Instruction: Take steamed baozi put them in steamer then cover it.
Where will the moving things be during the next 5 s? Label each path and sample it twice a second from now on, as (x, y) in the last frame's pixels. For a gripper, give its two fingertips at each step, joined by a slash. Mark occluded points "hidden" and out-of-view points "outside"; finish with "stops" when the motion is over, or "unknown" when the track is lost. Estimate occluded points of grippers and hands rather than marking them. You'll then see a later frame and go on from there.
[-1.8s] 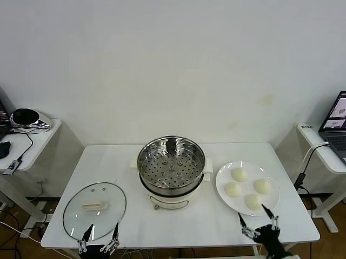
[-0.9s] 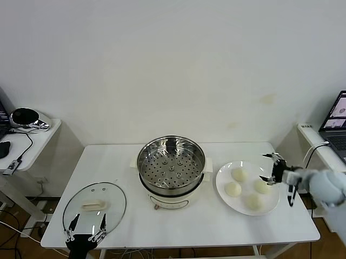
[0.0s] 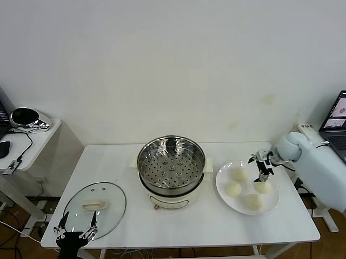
white baozi: (240, 174) (240, 174) (240, 171) (240, 168) (233, 156) (213, 134) (181, 139) (169, 148) (168, 152) stops
robot's left gripper: (69, 211)/(96, 210) (68, 211)/(94, 210) (67, 210)/(94, 210) (68, 211)/(95, 210) (70, 208)/(97, 208) (67, 204)/(94, 204) (62, 204)/(89, 203) (60, 204)/(88, 203) (60, 204)/(87, 203) (58, 204)/(86, 202) (61, 201)/(89, 200)
robot's right gripper: (248, 165)/(253, 182) (242, 165)/(247, 181) (240, 168)/(244, 180) (241, 166)/(244, 176) (233, 139)/(237, 150) (198, 127)/(205, 138) (170, 137)/(181, 145) (163, 147)/(174, 152) (163, 147)/(178, 151) (170, 132)/(186, 144) (214, 138)/(224, 157)

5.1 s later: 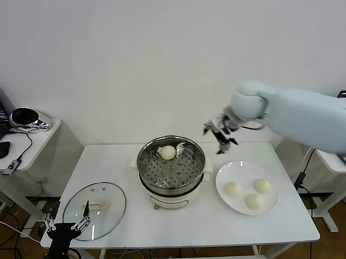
white baozi: (233, 189) (233, 189) (233, 189) (233, 189) (233, 188) (235, 176) (224, 154) (200, 149) (174, 155) (153, 161) (153, 162)
robot's left gripper: (61, 200)/(89, 199) (57, 201)/(86, 200) (55, 204)/(84, 203) (55, 204)/(83, 203) (55, 204)/(84, 203) (56, 203)/(84, 202) (58, 199)/(86, 198) (58, 197)/(86, 196) (58, 196)/(86, 194) stops
robot's right gripper: (224, 142)/(233, 161) (244, 159)/(251, 178) (240, 174)/(246, 192) (234, 180)/(240, 197) (233, 182)/(237, 195) (236, 165)/(240, 178) (219, 137)/(222, 152) (179, 137)/(181, 152) (160, 149)/(160, 163) (154, 155)/(154, 169) (158, 150)/(158, 168)

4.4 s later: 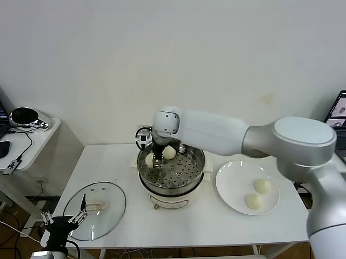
white baozi: (254, 202) (254, 202) (254, 202) (254, 202) (254, 202) (254, 202) (254, 202) (255, 195) (246, 173) (216, 149) (176, 155)
robot's left gripper: (57, 194)/(86, 193) (57, 195)/(86, 193) (58, 194)/(86, 193) (58, 195)/(86, 194) (56, 199)/(85, 198) (55, 201)/(83, 200) (54, 202)/(83, 200) (54, 202)/(83, 200) (55, 200)/(84, 198) (54, 198)/(82, 196) (48, 198)/(78, 195)
robot's right gripper: (155, 154)/(155, 168) (156, 152)/(156, 170) (180, 141)/(184, 160) (232, 152)/(239, 171) (256, 175)/(264, 194) (258, 188)/(266, 208) (254, 193)/(259, 208) (255, 192)/(259, 204) (247, 158)/(250, 170) (203, 134)/(209, 145) (166, 156)/(176, 164)

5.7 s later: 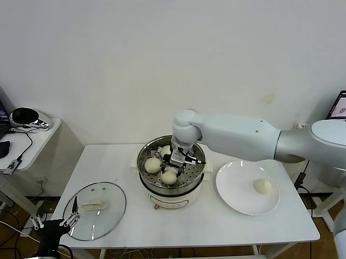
white baozi: (263, 186) (263, 186) (263, 186) (263, 186) (263, 186) (263, 186) (264, 184) (250, 158) (213, 140) (194, 150) (182, 161)
robot's left gripper: (47, 198)/(77, 195) (47, 197)/(77, 195) (52, 194)/(82, 193) (54, 195)/(83, 194) (51, 197)/(80, 196) (51, 197)/(80, 196) (51, 197)/(80, 196) (55, 196)/(83, 195) (59, 194)/(87, 193) stops
robot's right gripper: (164, 174)/(178, 178) (167, 161)/(187, 170) (209, 144)/(222, 162) (252, 156)/(260, 175) (264, 168)/(269, 186) (263, 176)/(267, 193) (265, 178)/(267, 190) (250, 149)/(253, 162) (210, 134)/(212, 148) (189, 142)/(190, 156) (185, 155)/(185, 167)

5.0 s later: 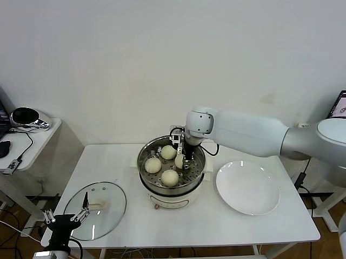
glass lid with cream handle: (95, 211) (95, 211) (95, 211) (95, 211) (95, 211) (95, 211) (95, 211) (95, 211) (88, 198) (82, 185) (76, 173)
robot's left gripper: (59, 192)/(87, 191) (60, 192)/(88, 191) (62, 192)/(90, 191) (62, 195)/(90, 194) (63, 198)/(90, 198) (65, 200)/(84, 210) (81, 198)/(88, 212) (87, 185)/(91, 199) (91, 187)/(94, 194) (88, 184)/(89, 185) (71, 151)/(73, 153)
robot's right gripper: (185, 155)/(185, 167) (188, 157)/(188, 170) (191, 145)/(190, 163) (194, 137)/(189, 157) (214, 125)/(197, 142) (300, 155)/(274, 158) (336, 178)/(305, 175) (341, 188)/(309, 183) (338, 190)/(307, 186) (329, 189)/(298, 185) (320, 189)/(290, 186)

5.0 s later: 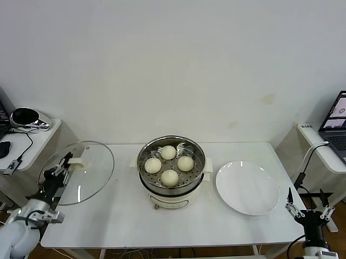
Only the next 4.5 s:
glass lid with cream handle: (76, 173) (114, 161) (149, 157) (165, 158) (171, 161) stops
robot's left gripper: (71, 151)/(73, 153) (111, 138)/(112, 140) (149, 135)/(149, 137) (164, 135)/(164, 136) (171, 139)/(171, 140) (170, 141)/(170, 142) (169, 140)/(169, 145) (153, 144)/(163, 160) (110, 180)/(135, 187) (93, 216)/(118, 215)
robot's right gripper: (320, 189)/(290, 186) (311, 189)/(283, 187) (303, 189)/(275, 188) (300, 191)/(273, 190) (298, 191)/(271, 190) (297, 191)/(270, 191) (294, 192)/(268, 192) (291, 192)/(265, 192) (271, 197)/(247, 200) (243, 211)/(221, 216)

